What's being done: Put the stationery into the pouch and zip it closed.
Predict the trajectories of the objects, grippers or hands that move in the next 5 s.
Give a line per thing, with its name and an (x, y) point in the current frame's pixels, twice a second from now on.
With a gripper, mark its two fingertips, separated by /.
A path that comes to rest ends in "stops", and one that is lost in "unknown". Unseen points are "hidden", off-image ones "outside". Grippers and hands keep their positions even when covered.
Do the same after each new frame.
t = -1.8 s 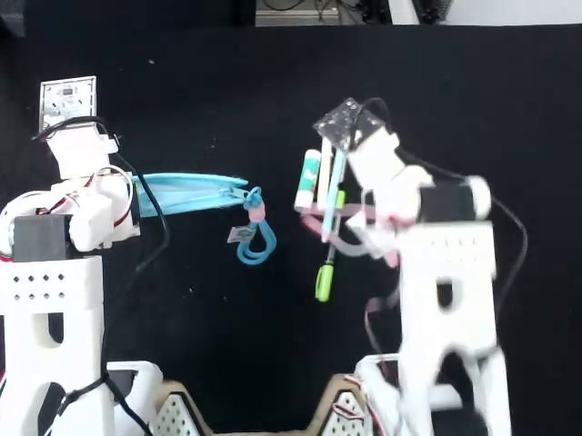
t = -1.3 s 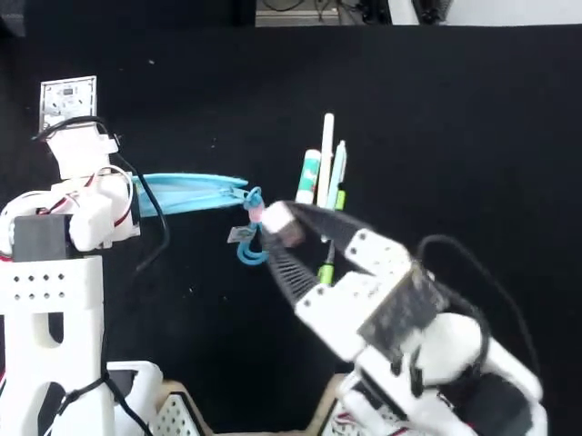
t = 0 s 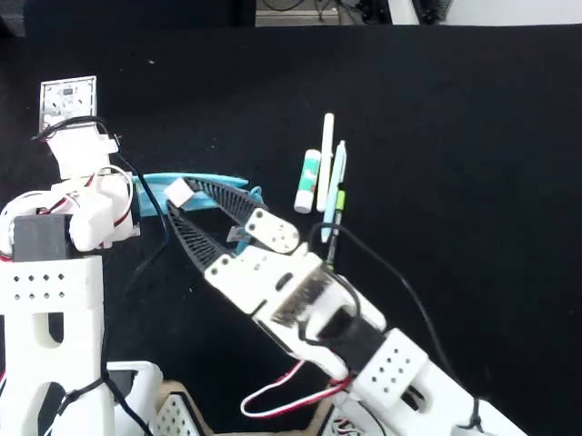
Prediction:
pink eraser: (179, 193) (182, 189) (188, 194) (178, 197) (167, 198) stops
green and black marker: (331, 246) (331, 246) (331, 246) (331, 246) (331, 246) (330, 246) (327, 244) (333, 242) (353, 241) (370, 240) (381, 237)
right gripper: (167, 202)/(185, 178) (169, 194)/(187, 174) (180, 194)/(211, 159) (250, 171)/(288, 146) (323, 157)/(361, 147) (340, 194)/(367, 192) (338, 202)/(359, 200) (341, 209)/(357, 207) (351, 213)/(364, 210) (360, 216)/(371, 213) (370, 218)/(381, 214)

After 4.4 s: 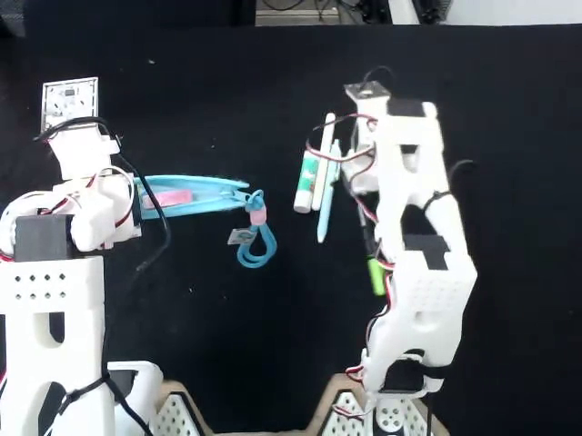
green and black marker: (368, 241) (379, 238) (390, 235) (400, 232) (401, 238) (401, 245) (399, 251) hidden hidden (387, 249) (350, 219)
right gripper: (358, 216)/(369, 213) (368, 218)/(379, 213) (378, 219)/(389, 214) (388, 221)/(399, 215) (387, 225)/(402, 217) (386, 236)/(404, 225) (386, 252)/(405, 239) (385, 258)/(403, 244) (387, 256)/(400, 247) (386, 255)/(397, 247) (334, 216)/(346, 206)

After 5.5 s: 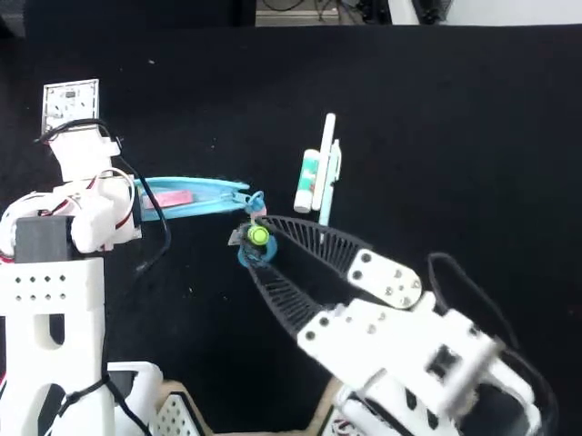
green and black marker: (255, 234) (207, 210) (196, 208) (192, 204) stops
green and white glue stick: (307, 181) (307, 181) (307, 181) (307, 181) (307, 181) (307, 181) hidden hidden hidden hidden (426, 249)
right gripper: (244, 247)/(257, 218) (197, 220)/(214, 202) (190, 221)/(204, 201) (230, 208)/(246, 188) (299, 186)/(320, 172) (347, 178)/(375, 176) (324, 184)/(353, 182) (301, 190)/(331, 188) (304, 194)/(327, 191) (377, 202)/(398, 200) (414, 233)/(435, 228)

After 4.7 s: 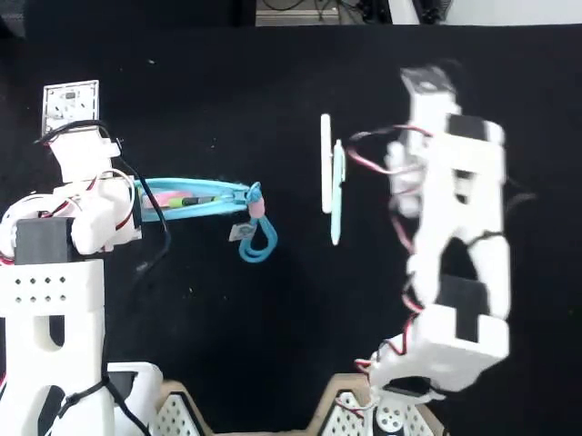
light blue zipper pouch: (191, 198) (191, 200) (191, 200) (191, 200) (191, 200) (191, 200) (191, 201) (192, 203) (188, 201) (169, 186) (149, 170)
pink eraser: (167, 199) (167, 200) (167, 200) (167, 200) (167, 200) (167, 200) (167, 200) (167, 200) (164, 198) (153, 185) (141, 172)
green and black marker: (191, 201) (191, 202) (191, 202) (191, 202) (191, 202) (191, 202) (190, 203) (190, 204) (185, 202) (166, 188) (147, 174)
green and white glue stick: hidden (426, 249) (416, 240) (399, 256) (382, 273) (366, 290) (355, 299) (345, 309) (337, 316) stops
left gripper: (134, 203)/(134, 194) (134, 205)/(134, 196) (134, 205)/(134, 196) (134, 205)/(134, 196) (134, 205)/(134, 196) (134, 205)/(134, 196) (134, 205)/(134, 196) (134, 205)/(134, 196) (132, 204)/(131, 195) (116, 200)/(115, 191) (101, 195)/(98, 187)
right gripper: (412, 205)/(433, 203) (416, 251)/(436, 244) (406, 241)/(427, 233) (404, 236)/(430, 224) (403, 232)/(432, 215) (402, 227)/(434, 206) (374, 256)/(404, 236) (345, 285)/(374, 266) (323, 308)/(350, 290) (322, 311)/(348, 293) (322, 313)/(347, 296)

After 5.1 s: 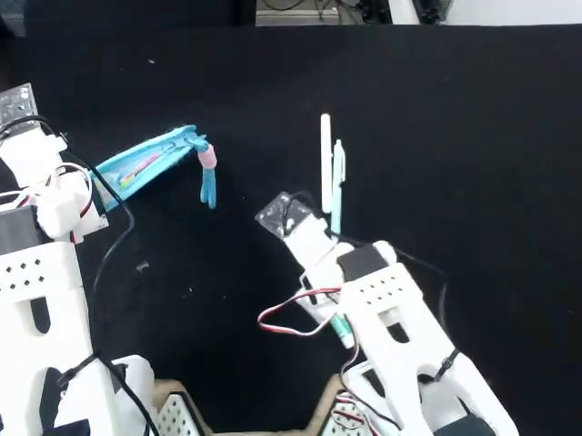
light blue zipper pouch: (145, 167) (145, 167) (145, 167) (146, 167) (146, 168) (147, 168) (147, 168) (147, 168) (147, 168) (190, 204) (212, 221)
green and black marker: (144, 171) (144, 171) (144, 171) (144, 171) (144, 171) (144, 171) (145, 171) (145, 171) (145, 171) (184, 205) (206, 221)
green and white glue stick: (337, 317) (337, 317) (337, 317) (343, 311) (381, 285) (419, 258) (445, 244) (454, 248) (462, 252) (398, 221) (312, 216)
left gripper: (98, 194)/(95, 186) (98, 194)/(95, 186) (98, 194)/(95, 186) (98, 194)/(95, 186) (99, 194)/(95, 186) (100, 194)/(96, 186) (100, 194)/(96, 186) (100, 194)/(96, 186) (100, 194)/(96, 186) (133, 210)/(131, 201) (150, 217)/(150, 208)
right gripper: (322, 313)/(346, 297) (322, 311)/(345, 297) (323, 313)/(343, 302) (330, 307)/(349, 297) (369, 282)/(389, 275) (408, 257)/(430, 252) (435, 242)/(457, 238) (441, 241)/(463, 237) (447, 240)/(470, 235) (379, 220)/(406, 205) (290, 219)/(316, 195)

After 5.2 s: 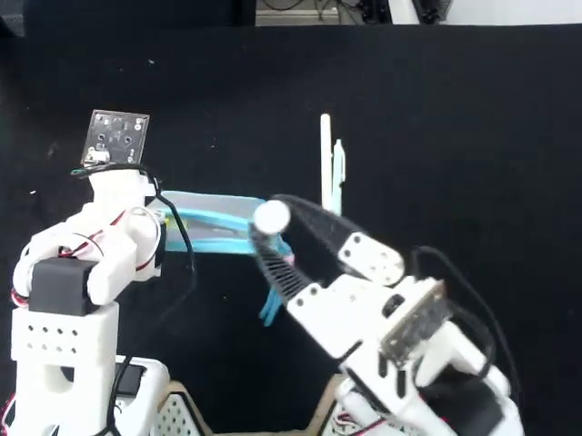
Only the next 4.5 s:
light blue zipper pouch: (216, 223) (215, 222) (215, 222) (216, 223) (216, 224) (216, 224) (211, 223) (201, 223) stops
green and black marker: (209, 223) (209, 218) (209, 217) (209, 220) (209, 223) (209, 223) (204, 222) (195, 220) stops
green and white glue stick: (272, 221) (235, 219) (229, 220) (219, 226) (205, 231) (204, 230) (198, 228) (184, 223) stops
light blue pen: (337, 193) (337, 193) (337, 193) (337, 193) (337, 193) (337, 193) (338, 190) (343, 181) stops
left gripper: (154, 218)/(154, 209) (154, 218)/(154, 209) (154, 218)/(154, 209) (154, 219)/(154, 210) (154, 220)/(154, 211) (153, 218)/(154, 209) (149, 213)/(150, 204) (140, 216)/(140, 207) stops
right gripper: (250, 223)/(273, 196) (215, 222)/(237, 198) (211, 223)/(232, 201) (246, 210)/(271, 189) (302, 188)/(334, 170) (345, 181)/(382, 178) (341, 196)/(372, 195) (346, 189)/(373, 189) (341, 185)/(365, 185) (339, 187)/(355, 187)

